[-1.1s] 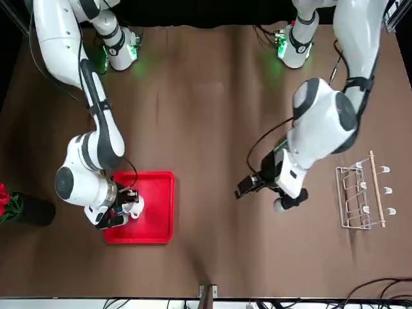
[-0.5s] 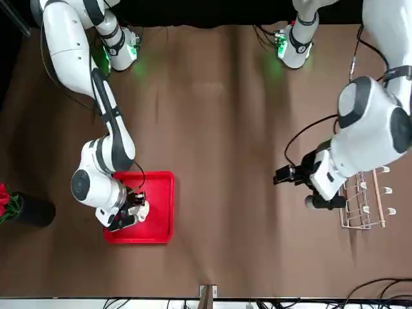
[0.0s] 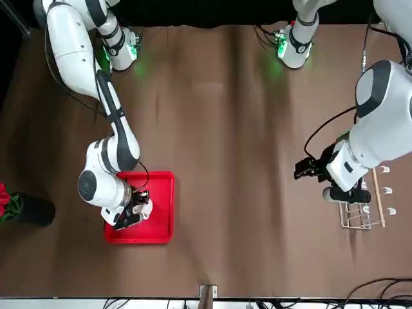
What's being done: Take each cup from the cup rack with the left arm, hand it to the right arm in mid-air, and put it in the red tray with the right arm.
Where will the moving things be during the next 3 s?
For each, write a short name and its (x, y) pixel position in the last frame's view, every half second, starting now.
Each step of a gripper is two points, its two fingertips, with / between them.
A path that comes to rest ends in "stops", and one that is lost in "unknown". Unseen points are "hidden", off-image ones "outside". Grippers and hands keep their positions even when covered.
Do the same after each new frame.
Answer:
left gripper: (141, 209)/(138, 205) (141, 209)/(136, 204) (133, 211)/(129, 205) (125, 214)/(122, 205) (39, 179)/(36, 170) outside outside
right gripper: (326, 191)/(337, 196) (338, 189)/(348, 195) (348, 184)/(359, 189) (359, 178)/(369, 183) (366, 156)/(376, 161) (362, 144)/(372, 149) (360, 142)/(371, 147)

